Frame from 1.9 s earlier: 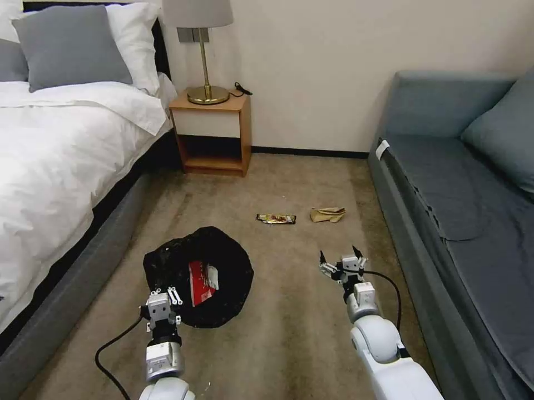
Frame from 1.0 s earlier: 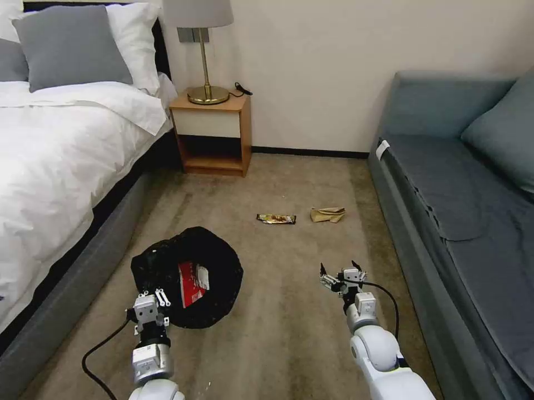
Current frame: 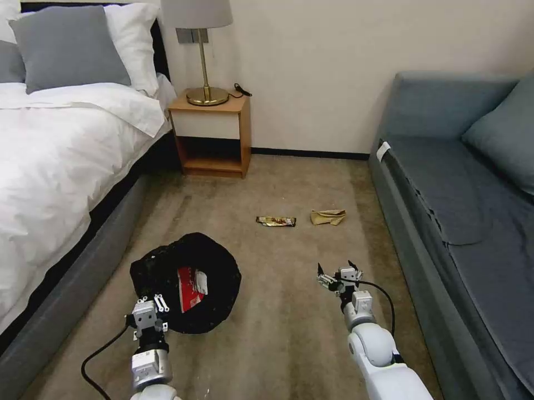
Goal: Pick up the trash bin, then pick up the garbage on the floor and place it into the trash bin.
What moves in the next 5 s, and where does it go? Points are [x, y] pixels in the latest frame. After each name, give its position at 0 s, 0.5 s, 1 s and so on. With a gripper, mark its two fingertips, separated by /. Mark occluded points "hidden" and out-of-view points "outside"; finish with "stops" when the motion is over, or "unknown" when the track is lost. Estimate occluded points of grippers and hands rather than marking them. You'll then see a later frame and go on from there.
gold foil snack wrapper: [276, 222] [277, 228] [278, 235] [278, 245] [279, 257] [279, 269] [281, 282] [281, 295] [282, 305] stops
crumpled brown paper: [328, 217] [330, 223] [333, 231] [336, 241] [340, 253] [342, 264] [346, 278] [349, 291] [353, 301] stops
robot's right gripper: [350, 263]/[320, 266] [350, 262]/[321, 264] [350, 266]/[320, 269] [352, 268]/[322, 271] [349, 265]/[319, 268] [350, 266]/[320, 269] [348, 265]/[318, 269] [347, 264]/[317, 268] [341, 256]/[312, 261] [328, 240]/[300, 249] [287, 221]/[264, 238]

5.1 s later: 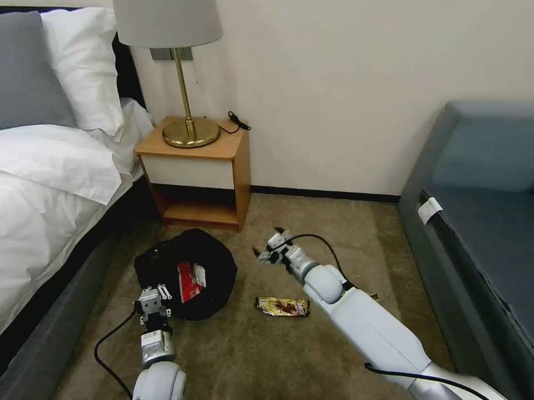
trash bin with black liner: [187, 274] [181, 274] [178, 274] [178, 275] [179, 275] [179, 277] [179, 278] [179, 278] [179, 279] [177, 279] [174, 278]
gold foil snack wrapper: [282, 307] [282, 307] [282, 307] [282, 307] [282, 307] [282, 307] [282, 305] [283, 304] [283, 302] [285, 293] [287, 283]
robot's left gripper: [154, 273]/[155, 272] [146, 273]/[147, 273] [145, 272]/[147, 272] [147, 273]/[148, 273] [146, 275]/[148, 275] [146, 275]/[148, 275] [146, 276]/[148, 276] [147, 277]/[148, 276] [147, 278]/[148, 278] [146, 280]/[147, 280] [139, 278]/[141, 278]
robot's right gripper: [279, 227]/[257, 246] [262, 268]/[247, 294] [279, 301]/[267, 329] [293, 299]/[281, 325] [297, 297]/[285, 322] [299, 296]/[287, 320] [302, 292]/[289, 316] [301, 295]/[291, 312] [297, 304]/[295, 308] [296, 309]/[296, 309] [297, 300]/[297, 300]

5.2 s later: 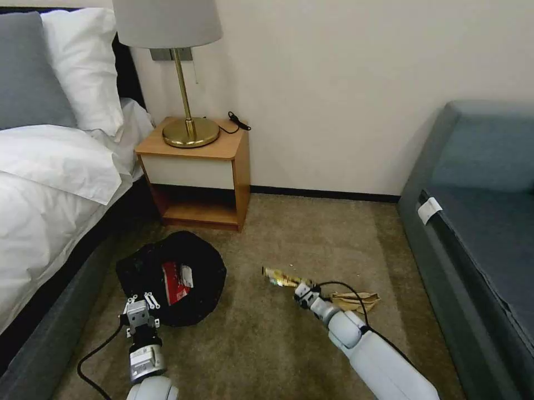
trash bin with black liner: [173, 278] [171, 279] [174, 283] [175, 283] [177, 279] [182, 277] [184, 277] [184, 278] stops
gold foil snack wrapper: [288, 279] [287, 237] [268, 214] [213, 240] [176, 270] [168, 271] [179, 266] [188, 270] [190, 274] stops
robot's left gripper: [139, 279]/[140, 279] [137, 281]/[139, 281] [142, 284]/[143, 284] [144, 285]/[145, 285] [146, 280]/[147, 280] [149, 279]/[151, 278] [150, 278]/[151, 277] [150, 280]/[151, 280] stops
robot's right gripper: [298, 287]/[298, 287] [298, 247]/[298, 247] [280, 223]/[280, 223] [228, 245]/[228, 245] [191, 274]/[191, 274] [185, 278]/[185, 278] [198, 270]/[197, 272] [217, 265]/[203, 281] [232, 250]/[207, 274] [234, 235]/[208, 259] [249, 225]/[223, 246]

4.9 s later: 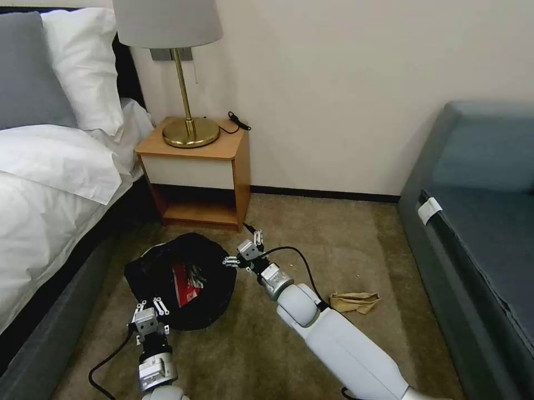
trash bin with black liner: [182, 282] [180, 279] [184, 279] [188, 279] [191, 279] [189, 279] [190, 278] [191, 279] [191, 282] [193, 284] [195, 285]
gold foil snack wrapper: [189, 275] [189, 272] [191, 272] [193, 272] [195, 273] [194, 274] [195, 273] [196, 273] [196, 275] [198, 276] [200, 278]
robot's left gripper: [147, 284]/[148, 283] [145, 281]/[147, 281] [144, 274]/[145, 273] [152, 271]/[153, 271] [157, 278]/[158, 278] [157, 272]/[158, 272] [156, 275]/[158, 275] [158, 275]/[159, 274] [156, 277]/[157, 277] [159, 279]/[160, 279] [160, 281]/[161, 280]
robot's right gripper: [246, 226]/[220, 247] [271, 218]/[246, 238] [299, 211]/[277, 230] [316, 236]/[293, 251] [338, 264]/[314, 277] [341, 287]/[318, 300] [346, 290]/[325, 307] [348, 288]/[332, 310] [351, 289]/[337, 312] [355, 287]/[342, 309] [353, 288]/[341, 309]

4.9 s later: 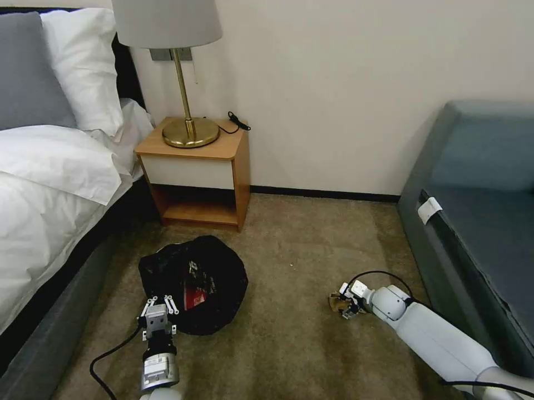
trash bin with black liner: [195, 285] [194, 287] [195, 288] [196, 290] [197, 292] [199, 294] [202, 292] [204, 289] [207, 287] [203, 279] [198, 275]
gold foil snack wrapper: [200, 277] [199, 279] [200, 280] [201, 282] [203, 283] [204, 284] [206, 282] [209, 280] [211, 277] [207, 271] [203, 267]
crumpled brown paper: [354, 302] [353, 303] [354, 303] [352, 296] [341, 262] [330, 228] [299, 219] [262, 215] [225, 211] [205, 233] [203, 244]
robot's left gripper: [160, 280]/[161, 279] [159, 281]/[160, 281] [160, 282]/[161, 282] [161, 284]/[162, 284] [162, 285]/[163, 284] [164, 286]/[165, 286] [169, 286]/[171, 286] [171, 284]/[172, 284] [173, 278]/[175, 278] [170, 273]/[171, 273] [166, 269]/[168, 269]
robot's right gripper: [355, 288]/[342, 310] [349, 293]/[342, 305] [347, 299]/[347, 299] [348, 296]/[348, 296] [349, 266]/[349, 266] [328, 225]/[328, 225] [287, 190]/[287, 190] [251, 195]/[251, 195] [224, 216]/[224, 216] [206, 239]/[206, 239] [203, 246]/[203, 246]

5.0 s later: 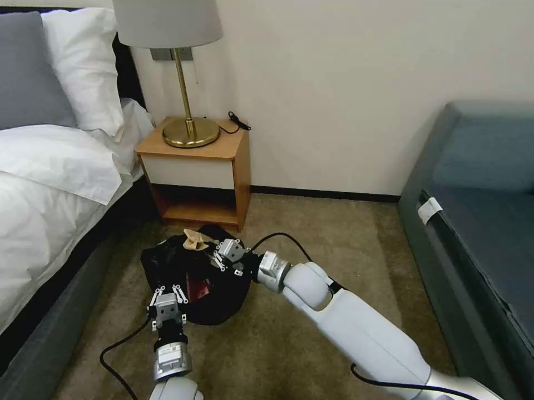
trash bin with black liner: [198, 275] [194, 273] [193, 276] [192, 275] [189, 274] [189, 275] [188, 275] [185, 273] [183, 271] [184, 266] [187, 254]
gold foil snack wrapper: [203, 267] [199, 268] [195, 270] [194, 270] [189, 272] [189, 273] [188, 272] [185, 270] [183, 268] [183, 265] [184, 258]
crumpled brown paper: [203, 244] [199, 257] [200, 264] [201, 262] [199, 292] [200, 291] [200, 289] [198, 287] [196, 285] [198, 281] [205, 267]
robot's left gripper: [166, 269]/[168, 269] [162, 271]/[164, 271] [162, 274]/[163, 274] [160, 274]/[162, 274] [157, 274]/[158, 274] [156, 275]/[158, 275] [155, 276]/[156, 275] [152, 274]/[154, 274] [149, 274]/[151, 274] [150, 271]/[151, 271] [150, 267]/[151, 266]
robot's right gripper: [203, 246]/[203, 246] [199, 259]/[199, 260] [201, 267]/[201, 267] [208, 259]/[199, 272] [217, 245]/[198, 274] [224, 229]/[203, 258] [253, 205]/[229, 228] [284, 195]/[257, 211] [327, 205]/[299, 209] [343, 223]/[315, 220] [349, 232]/[321, 228]

